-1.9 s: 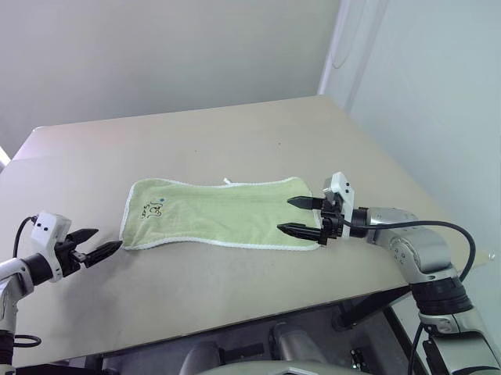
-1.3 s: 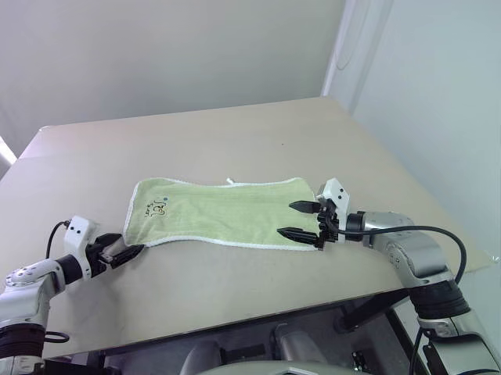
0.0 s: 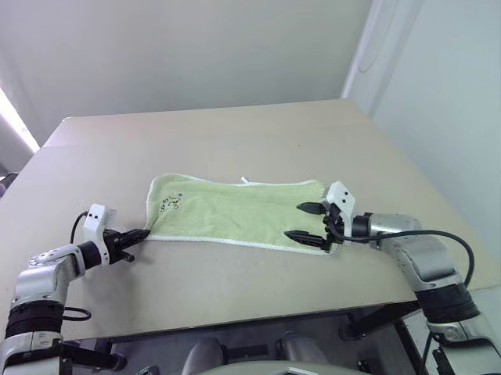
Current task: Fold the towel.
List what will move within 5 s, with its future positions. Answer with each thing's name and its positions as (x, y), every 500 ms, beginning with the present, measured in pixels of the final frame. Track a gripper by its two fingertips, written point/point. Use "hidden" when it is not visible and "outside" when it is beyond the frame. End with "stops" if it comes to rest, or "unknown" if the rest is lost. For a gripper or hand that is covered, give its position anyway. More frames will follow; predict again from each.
light green towel: (242, 213) (240, 214) (239, 214) (236, 212) (233, 192) (228, 184) (224, 175) (223, 199) (225, 219) (227, 225) (230, 222)
left gripper: (147, 230)/(150, 232) (144, 233)/(147, 235) (142, 233)/(146, 234) (142, 232)/(146, 234) (132, 174)/(135, 176) (126, 179)/(129, 180) (120, 183)/(123, 185) (117, 214)/(120, 215) (113, 233)/(116, 235) (120, 230)/(124, 231) (127, 217)/(130, 219)
right gripper: (296, 206)/(283, 233) (311, 222)/(301, 249) (321, 235)/(315, 255) (322, 233)/(320, 237) (322, 177)/(319, 181) (322, 172)/(320, 177) (322, 167)/(320, 172) (327, 193)/(325, 198) (329, 221)/(328, 226) (325, 216)/(323, 220) (321, 201)/(319, 205)

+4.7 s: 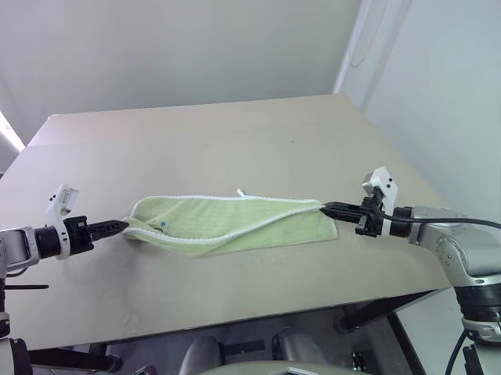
light green towel: (229, 223) (230, 221) (232, 219) (231, 215) (231, 211) (229, 208) (229, 208) (230, 208) (228, 208) (228, 208) (232, 209)
left gripper: (126, 223)/(129, 224) (128, 215)/(131, 217) (131, 212)/(133, 213) (131, 206)/(133, 206) (133, 200)/(134, 199) (138, 193)/(142, 185) (140, 190)/(147, 177) (154, 194)/(159, 193) (174, 206)/(184, 220) (186, 215)/(199, 237) (186, 215)/(199, 237)
right gripper: (322, 205)/(319, 209) (320, 198)/(317, 202) (314, 194)/(311, 197) (312, 191)/(309, 193) (312, 190)/(309, 192) (314, 188)/(305, 192) (315, 185)/(303, 188) (315, 191)/(309, 185) (314, 213)/(306, 199) (310, 228)/(300, 207) (318, 228)/(310, 208)

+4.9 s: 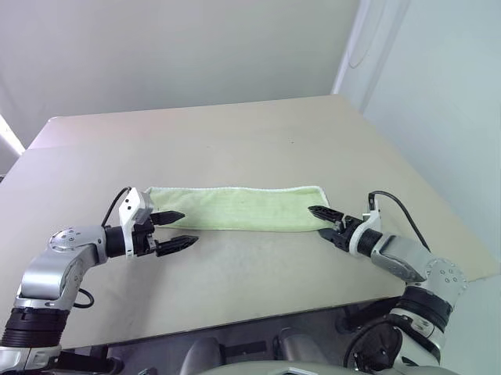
light green towel: (233, 209) (232, 208) (272, 208) (279, 208) (255, 205) (250, 209) (251, 209) (247, 209) (250, 209) (247, 209) (245, 209)
left gripper: (186, 216)/(199, 237) (189, 213)/(202, 235) (187, 211)/(201, 234) (185, 209)/(199, 231) (182, 214)/(196, 235) (183, 213)/(197, 234) (183, 213)/(197, 234) (172, 216)/(188, 230) (168, 213)/(185, 221) (174, 213)/(183, 204) (175, 228)/(192, 206)
right gripper: (317, 230)/(308, 208) (323, 223)/(318, 211) (365, 216)/(361, 210) (362, 197)/(359, 194) (282, 191)/(279, 190) (267, 216)/(264, 216) (271, 184)/(252, 193) (276, 190)/(254, 202) (280, 191)/(258, 203) (282, 177)/(259, 185) (283, 181)/(260, 186)

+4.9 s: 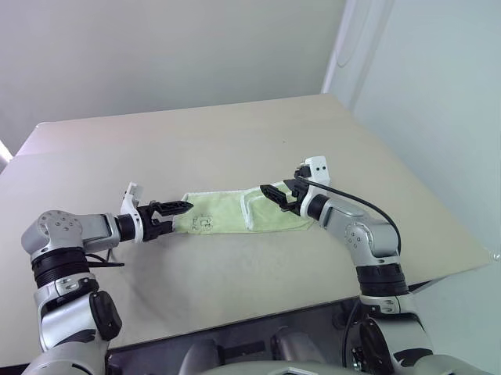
light green towel: (246, 209) (241, 210) (248, 210) (252, 209) (236, 211) (230, 211) (241, 209) (252, 210) (254, 211) (254, 211) (258, 211)
left gripper: (177, 228)/(194, 205) (167, 227)/(182, 209) (176, 226)/(190, 208) (189, 224)/(198, 213) (181, 221)/(186, 218) (183, 212)/(186, 210) (219, 203)/(222, 202) (258, 211)/(262, 211) (276, 224)/(279, 226) (248, 184)/(261, 199) (224, 191)/(239, 212)
right gripper: (283, 180)/(260, 186) (286, 183)/(262, 187) (285, 183)/(261, 188) (285, 184)/(261, 189) (284, 186)/(261, 195) (289, 189)/(268, 201) (301, 189)/(279, 200) (315, 190)/(291, 199) (329, 191)/(303, 197) (316, 184)/(293, 190) (272, 181)/(251, 195)

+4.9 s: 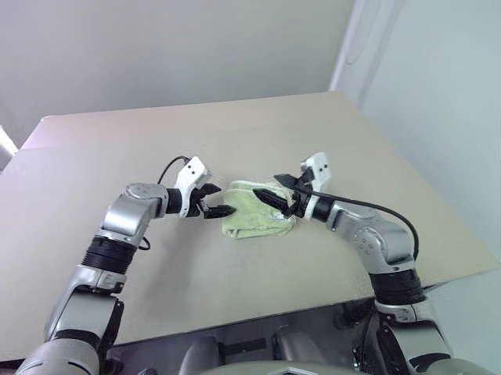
light green towel: (258, 210) (257, 213) (257, 213) (257, 212) (257, 212) (256, 210) (254, 207) (252, 202) (279, 168) (306, 174) (312, 193)
left gripper: (222, 189)/(236, 209) (233, 199)/(247, 223) (231, 200)/(247, 221) (208, 197)/(223, 219) (200, 198)/(215, 220) (197, 201)/(213, 222) (195, 200)/(211, 221) (194, 198)/(211, 219) (195, 195)/(212, 214) (198, 193)/(214, 213) (200, 192)/(217, 212)
right gripper: (273, 176)/(252, 190) (265, 201)/(245, 216) (264, 202)/(244, 216) (257, 213)/(247, 242) (257, 217)/(252, 250) (261, 219)/(256, 235) (261, 213)/(255, 221) (259, 203)/(252, 209) (291, 161)/(285, 166) (314, 171)/(309, 174) (316, 197)/(309, 206)

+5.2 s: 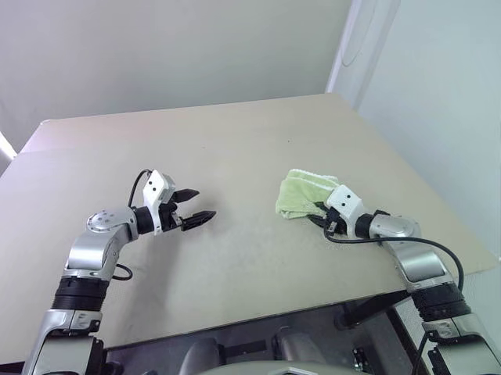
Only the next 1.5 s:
right gripper: (314, 203)/(306, 216) (314, 176)/(295, 193) (307, 186)/(286, 196) (305, 184)/(284, 195)

